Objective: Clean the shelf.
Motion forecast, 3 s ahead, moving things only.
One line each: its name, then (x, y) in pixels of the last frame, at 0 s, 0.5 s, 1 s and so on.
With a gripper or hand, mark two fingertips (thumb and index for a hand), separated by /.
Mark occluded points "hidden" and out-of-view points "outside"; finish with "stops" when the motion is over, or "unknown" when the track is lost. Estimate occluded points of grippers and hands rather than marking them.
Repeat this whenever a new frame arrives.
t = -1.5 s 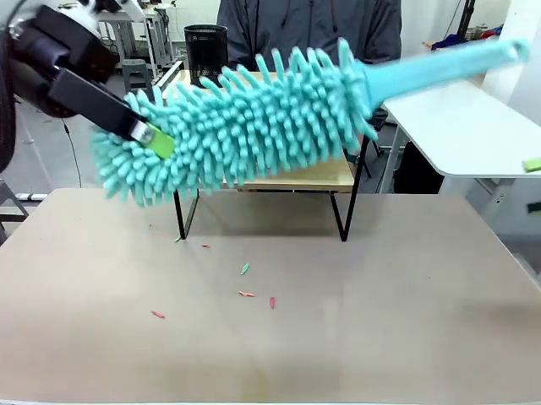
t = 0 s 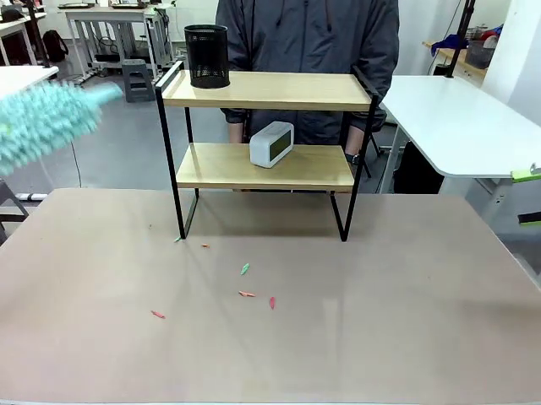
turquoise microfiber duster: (46, 123) (47, 132) (64, 124) (105, 93) (146, 62) (186, 46) (224, 50)
hand on the left: (246, 180)/(240, 191) (141, 135)/(131, 136) (94, 107)/(85, 104) (136, 106)/(133, 106) (178, 104)/(182, 108) (214, 107)/(220, 113) (243, 117)/(243, 125)
robot's left gripper: (11, 135)/(10, 143) (16, 153)/(15, 161) (15, 148)/(14, 157) (10, 131)/(4, 173) (31, 135)/(32, 177) (117, 179)/(139, 223) (89, 151)/(111, 198)
robot's right gripper: (517, 220)/(509, 179) (517, 220)/(510, 179) (517, 220)/(510, 179) (517, 220)/(510, 179) (517, 220)/(510, 179) (513, 200)/(523, 151) (513, 206)/(521, 157)

